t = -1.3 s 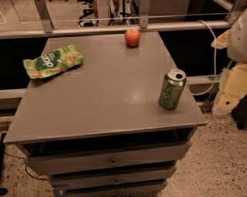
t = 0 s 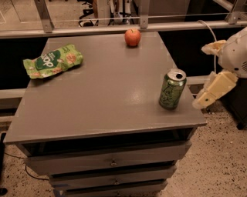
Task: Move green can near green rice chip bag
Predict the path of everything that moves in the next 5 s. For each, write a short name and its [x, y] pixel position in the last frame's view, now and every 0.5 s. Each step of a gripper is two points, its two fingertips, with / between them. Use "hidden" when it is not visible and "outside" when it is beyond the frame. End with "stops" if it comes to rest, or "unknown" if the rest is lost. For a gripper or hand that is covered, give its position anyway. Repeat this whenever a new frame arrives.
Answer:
green soda can: [172, 89] [172, 89] [172, 89] [172, 87] [172, 83] [171, 78] [173, 69] [172, 62] [156, 58] [134, 52] [116, 50]
robot gripper with yellow fingers: [195, 105]/[203, 49] [181, 99]/[194, 52] [172, 95]/[186, 58] [167, 92]/[180, 64] [164, 86]/[176, 69] [163, 82]/[175, 63] [164, 73]/[177, 54] [163, 66]/[176, 47] [147, 62]/[159, 43] [127, 56]/[137, 38] [108, 53]/[118, 37]

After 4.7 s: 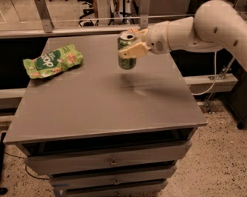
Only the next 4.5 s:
green soda can: [127, 50] [110, 50] [95, 48] [90, 51] [88, 53] [89, 52] stops
robot gripper with yellow fingers: [120, 53]/[130, 36] [103, 52]/[113, 37] [88, 50]/[98, 36] [82, 52]/[92, 38] [80, 53]/[90, 40] [83, 57]/[97, 39] [86, 60]/[103, 38] [92, 63]/[113, 36] [106, 62]/[130, 32] [121, 63]/[146, 31]

